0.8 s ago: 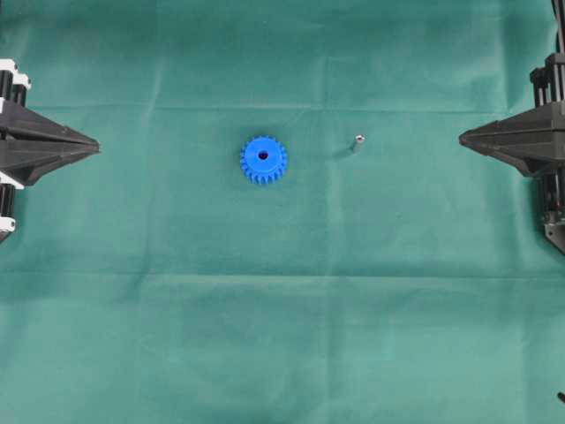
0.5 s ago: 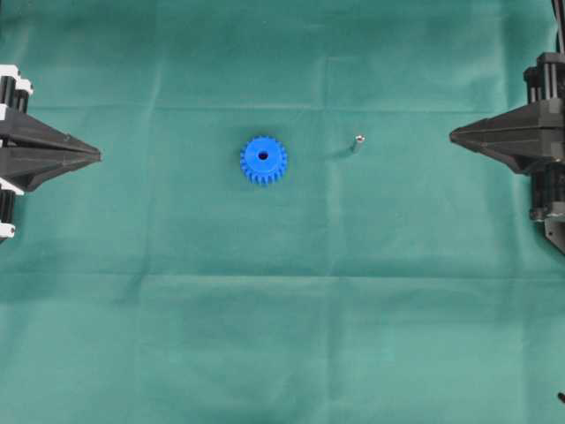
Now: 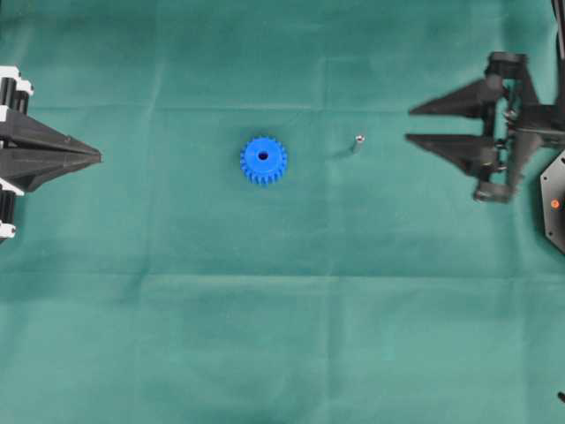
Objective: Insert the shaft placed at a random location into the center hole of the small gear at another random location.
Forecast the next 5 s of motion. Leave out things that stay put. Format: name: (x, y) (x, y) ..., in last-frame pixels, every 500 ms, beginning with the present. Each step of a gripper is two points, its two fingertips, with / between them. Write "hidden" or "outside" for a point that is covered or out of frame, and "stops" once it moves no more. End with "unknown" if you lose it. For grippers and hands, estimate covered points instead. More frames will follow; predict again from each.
small metal shaft: (358, 144) (358, 144) (358, 144) (358, 144) (358, 144) (358, 138) (359, 129) (338, 128) (290, 136) (272, 142) (261, 148)
right gripper: (409, 111)/(405, 137) (384, 114)/(376, 146) (358, 116)/(347, 155) (356, 124)/(349, 150) (355, 129)/(351, 143) (355, 125)/(352, 136) (356, 116)/(353, 127) (335, 114)/(332, 126) (287, 123)/(284, 135) (268, 130)/(265, 142) (255, 136)/(253, 148)

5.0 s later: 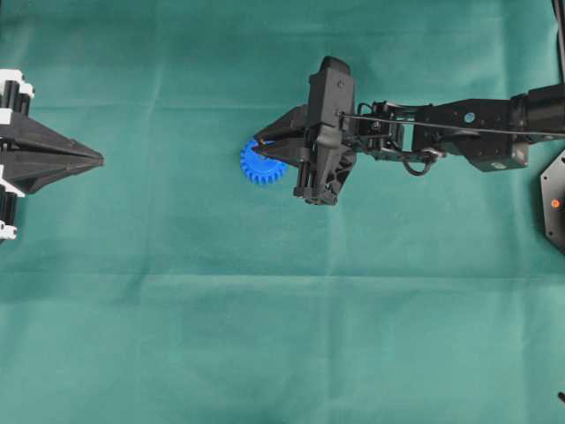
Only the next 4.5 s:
right gripper: (254, 136)/(252, 148) (254, 137)/(252, 149) (254, 136)/(251, 149) (253, 134)/(251, 146) (254, 136)/(252, 148) (256, 141)/(253, 153) (257, 144)/(254, 156) (258, 146)/(255, 156) (259, 143)/(254, 160) (258, 132)/(251, 171)

